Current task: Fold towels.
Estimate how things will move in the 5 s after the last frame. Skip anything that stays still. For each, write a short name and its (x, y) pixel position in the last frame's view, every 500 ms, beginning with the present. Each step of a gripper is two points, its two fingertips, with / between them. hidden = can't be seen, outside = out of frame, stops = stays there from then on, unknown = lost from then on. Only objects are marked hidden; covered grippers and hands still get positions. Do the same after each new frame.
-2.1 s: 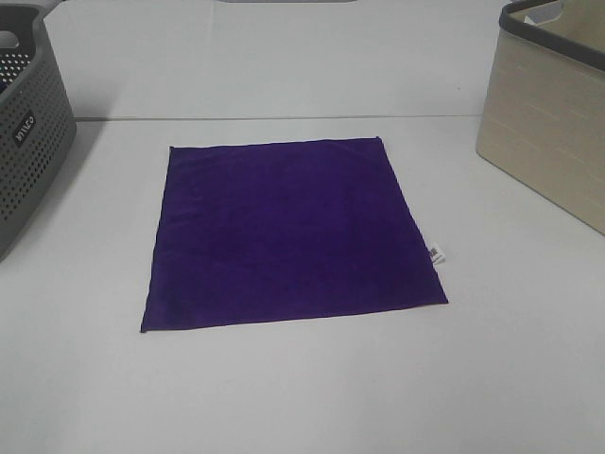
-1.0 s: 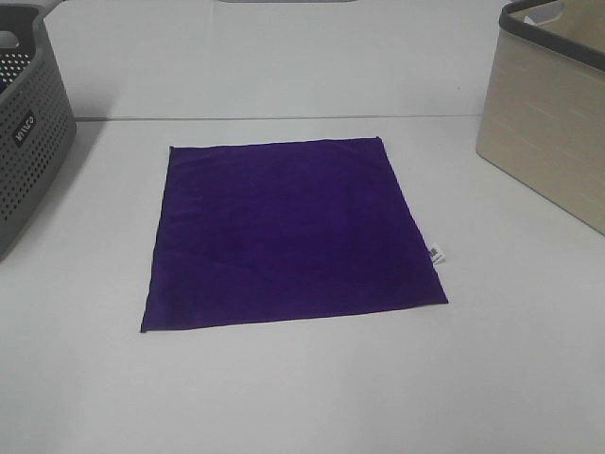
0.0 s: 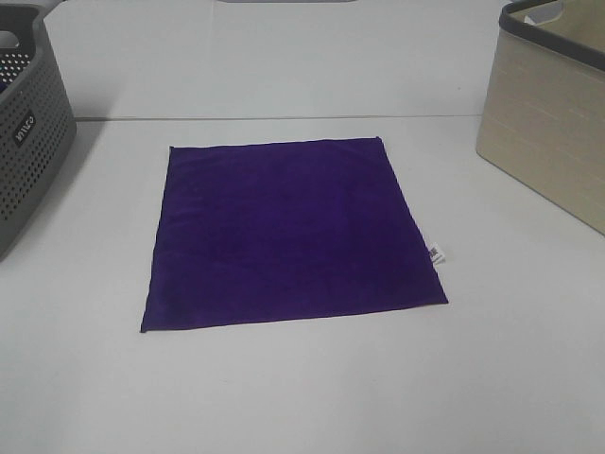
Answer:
left gripper: outside outside outside outside outside outside (139, 272)/(74, 294) (138, 271)/(72, 294) (137, 268)/(69, 294) (169, 269)/(100, 296) (214, 270)/(145, 300)
right gripper: outside outside outside outside outside outside (476, 188)/(522, 222) (470, 204)/(514, 237) (455, 236)/(496, 267) (427, 248)/(469, 273) (395, 252)/(438, 269)

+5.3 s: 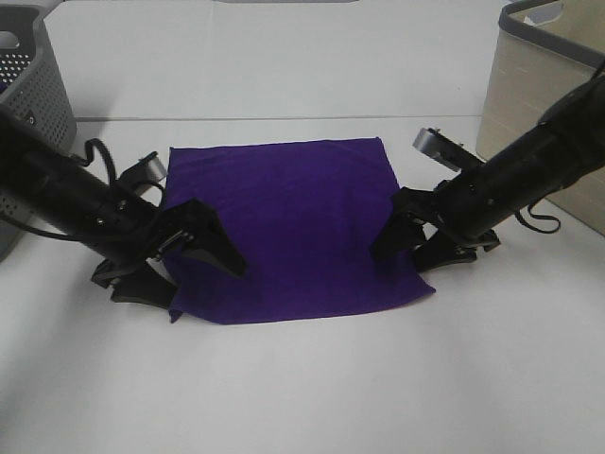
purple towel: (290, 232) (293, 233) (291, 222) (287, 194) (283, 171) (286, 181) (286, 182) (286, 184) (286, 184) (286, 184) (298, 184)
left gripper: (244, 271)/(174, 302) (228, 299)/(208, 305) (205, 268)/(195, 270) (192, 206)/(184, 209) (205, 146)/(196, 149) (219, 156)/(204, 159) (230, 165)/(191, 168) (225, 169)/(167, 173) (197, 170)/(144, 183) (185, 174)/(136, 195) (255, 177)/(199, 188)
right gripper: (373, 254)/(417, 267) (373, 267)/(388, 270) (379, 251)/(387, 253) (375, 195)/(383, 198) (362, 130)/(370, 132) (361, 155)/(374, 156) (362, 138)/(395, 134) (366, 123)/(412, 117) (375, 135)/(422, 131) (383, 144)/(431, 141) (384, 145)/(431, 141)

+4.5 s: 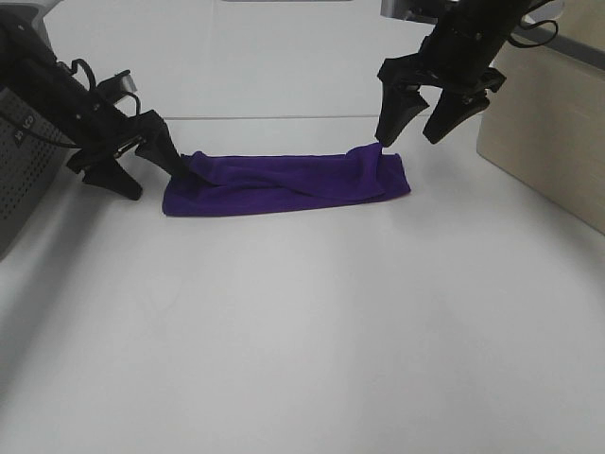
purple towel: (286, 184) (299, 184) (321, 185) (259, 183) (292, 183) (300, 186) stops
left gripper: (186, 175)/(138, 197) (255, 178)/(202, 189) (251, 198)/(242, 201) (197, 153)/(189, 155) (300, 163)/(291, 165) (361, 120)/(322, 137) (276, 76)/(226, 84) (152, 25)/(83, 11) outside outside outside
right gripper: (383, 144)/(431, 141) (384, 145)/(431, 141) (384, 144)/(432, 142) (394, 104)/(446, 101) (405, 64)/(460, 62) (416, 28)/(474, 27) (431, 19)/(492, 18) (464, 18)/(535, 17) outside outside outside

